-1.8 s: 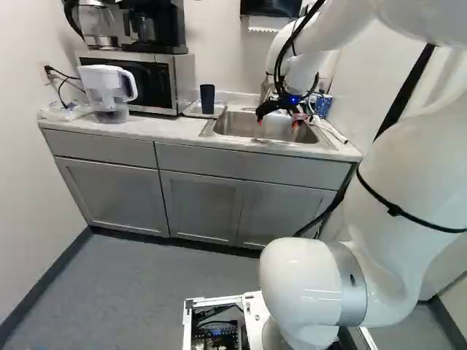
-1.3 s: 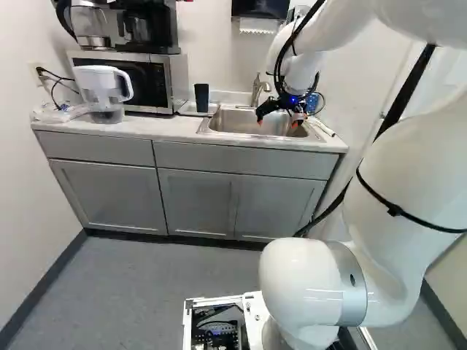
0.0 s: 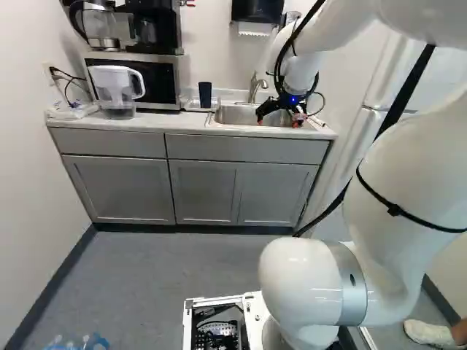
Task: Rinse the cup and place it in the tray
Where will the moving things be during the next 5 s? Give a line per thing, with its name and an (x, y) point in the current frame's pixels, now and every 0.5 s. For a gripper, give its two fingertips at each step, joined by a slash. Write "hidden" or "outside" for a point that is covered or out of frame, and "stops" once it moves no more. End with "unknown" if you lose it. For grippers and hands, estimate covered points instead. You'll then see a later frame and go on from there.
black robot gripper with red fingertips: (260, 125)/(295, 128) (260, 126)/(294, 128) (260, 126)/(294, 129) (259, 127)/(293, 129) (257, 129)/(290, 132) (253, 133)/(287, 135) (250, 136)/(283, 138) (246, 141)/(279, 143) (243, 148)/(277, 150) (241, 153)/(275, 156) (239, 158)/(274, 160)

